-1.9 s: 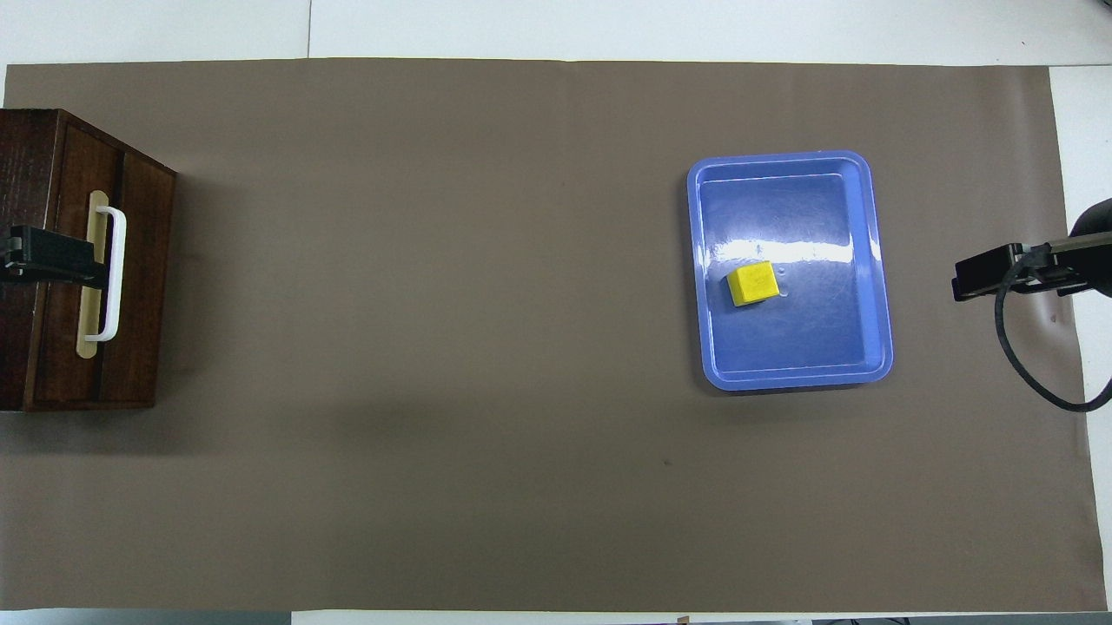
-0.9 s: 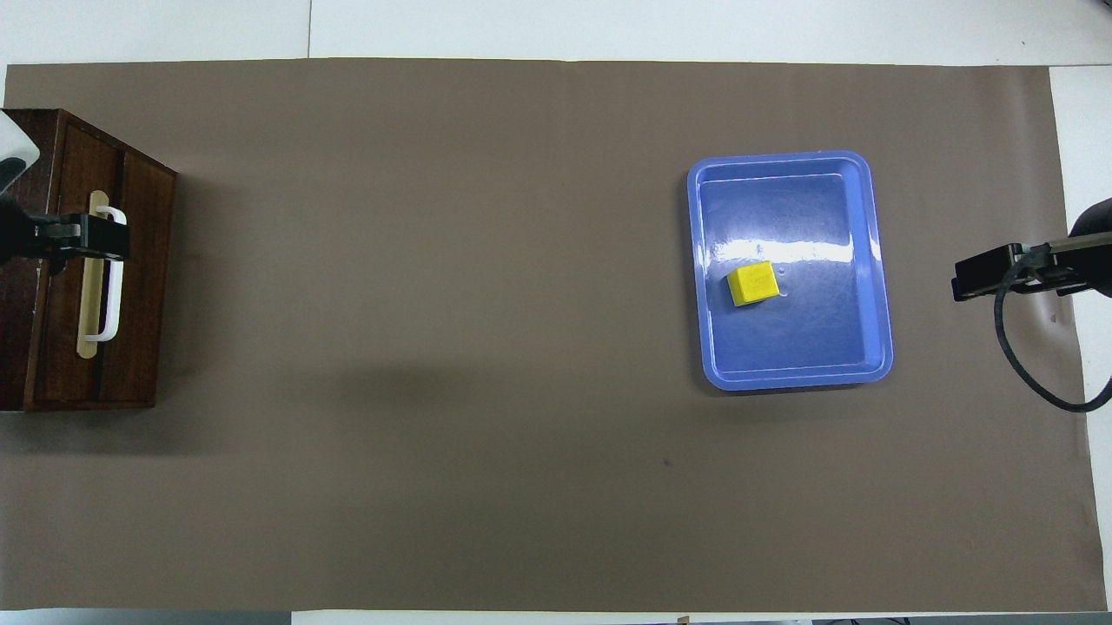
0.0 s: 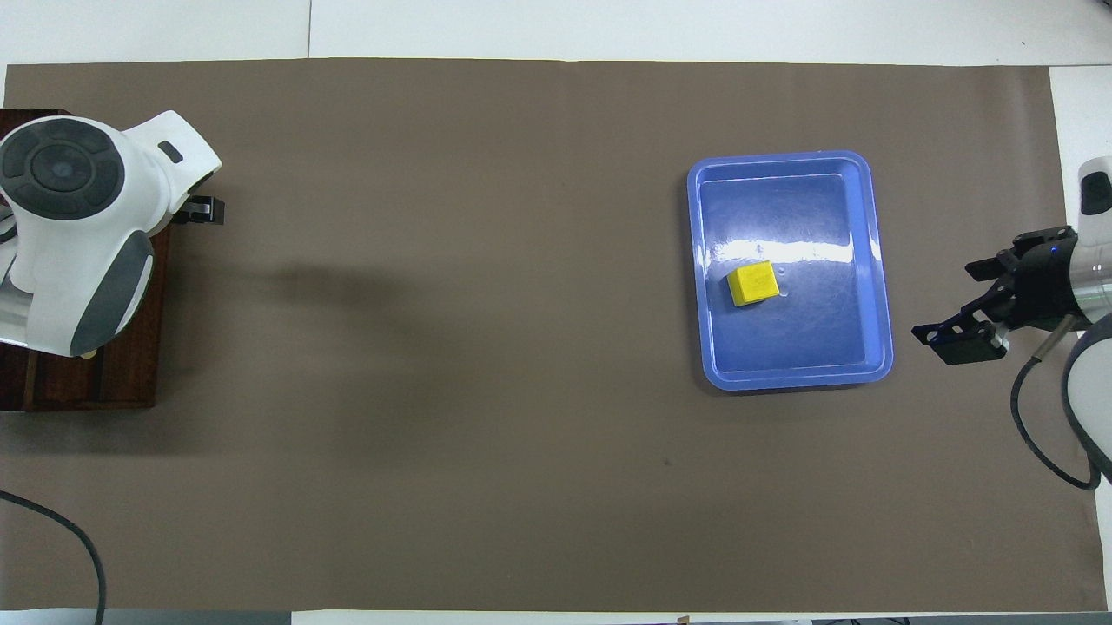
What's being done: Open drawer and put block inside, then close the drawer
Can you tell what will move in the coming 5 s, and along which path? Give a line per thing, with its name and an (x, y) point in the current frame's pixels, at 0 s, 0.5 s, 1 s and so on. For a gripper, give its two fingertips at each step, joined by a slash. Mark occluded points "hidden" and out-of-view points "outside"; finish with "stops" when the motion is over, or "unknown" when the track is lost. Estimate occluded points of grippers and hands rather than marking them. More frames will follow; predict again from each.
yellow block: (752, 283) (752, 283) (752, 283) (752, 283) (752, 283) (752, 283) (752, 283) (752, 283) (752, 290) (751, 278) (711, 255)
wooden drawer with white handle: (63, 267) (63, 267) (63, 267) (83, 267) (112, 267) (132, 267) stops
robot's left gripper: (198, 211)/(113, 203) (190, 233)/(110, 225) (185, 244)/(106, 238) (235, 235)/(158, 229) (286, 231)/(212, 230) (309, 229)/(237, 233) (301, 195)/(224, 210) (306, 183)/(236, 226) (324, 194)/(279, 270) (297, 187)/(300, 274) (288, 181)/(299, 265)
robot's right gripper: (973, 273)/(923, 331) (864, 267)/(861, 337) (798, 270)/(811, 335) (771, 248)/(792, 309) (749, 270)/(777, 327) (758, 256)/(780, 315) (757, 256)/(779, 313) (752, 257)/(774, 314) (749, 271)/(762, 304) (750, 261)/(762, 295) (705, 234)/(718, 272)

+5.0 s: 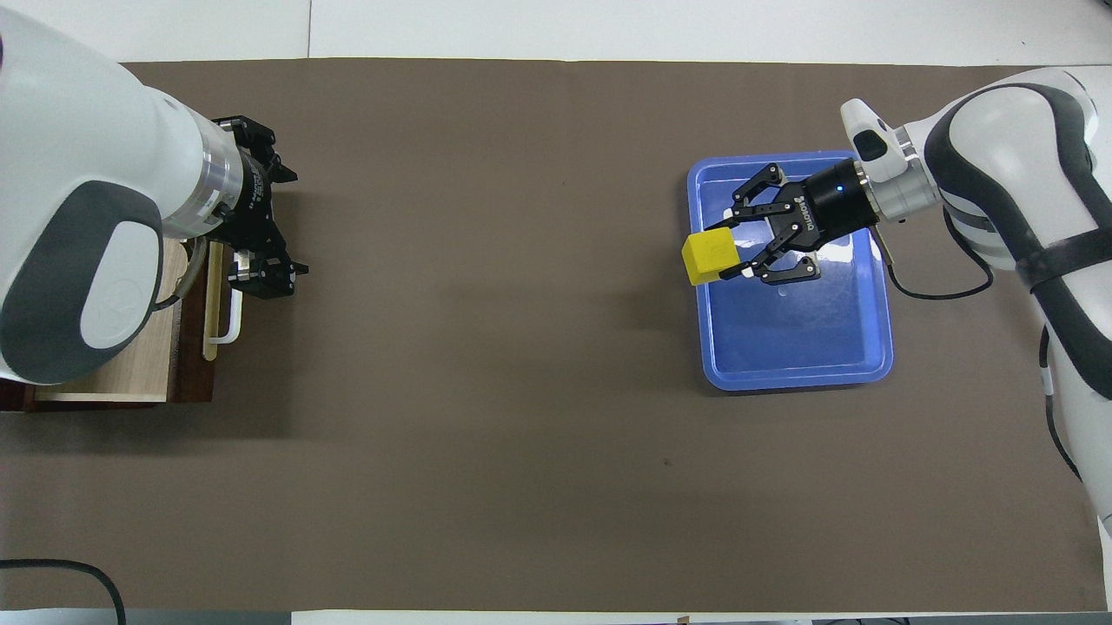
yellow block: (711, 255) (582, 236) (501, 236) (476, 239) (480, 237) (482, 236) (483, 236) (474, 233) (360, 228) (125, 227) (106, 260)
robot's left gripper: (289, 181)/(300, 265) (352, 159)/(367, 237) (410, 172)/(423, 248) (444, 198)/(455, 270) (449, 198)/(460, 271) (463, 209)/(471, 268) (466, 218)/(471, 262) (460, 215)/(466, 259) (358, 210)/(359, 256) (114, 205)/(108, 253) (91, 238)/(85, 283)
robot's right gripper: (704, 234)/(717, 272) (573, 212)/(576, 254) (499, 211)/(500, 255) (474, 219)/(478, 263) (481, 214)/(485, 258) (481, 214)/(485, 258) (483, 214)/(487, 258) (486, 200)/(492, 268) (503, 185)/(507, 263) (637, 143)/(626, 218) (791, 141)/(762, 211)

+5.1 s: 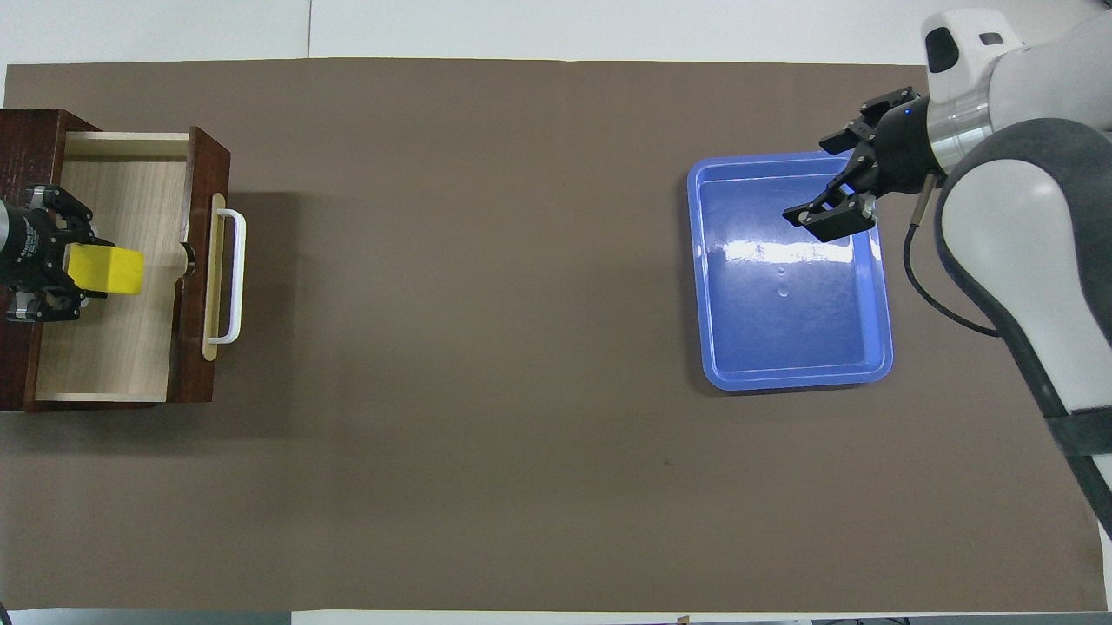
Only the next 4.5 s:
yellow block: (106, 269) (136, 278) (141, 281) (120, 283) (87, 286) hidden hidden hidden hidden hidden
wooden drawer with white handle: (132, 267) (132, 267) (132, 267) (121, 267) (95, 267) (63, 267) stops
robot's left gripper: (104, 247)/(98, 291) (122, 243)/(114, 299) (164, 202)/(152, 279) (227, 239)/(215, 309) (145, 227)/(137, 298) (84, 223)/(73, 295) (104, 217)/(43, 286) (117, 275)/(25, 306) (136, 288)/(42, 305) (143, 287)/(51, 298)
robot's right gripper: (830, 149)/(794, 214) (985, 212)/(910, 257) (1071, 278)/(972, 292) (1057, 272)/(964, 280) stops

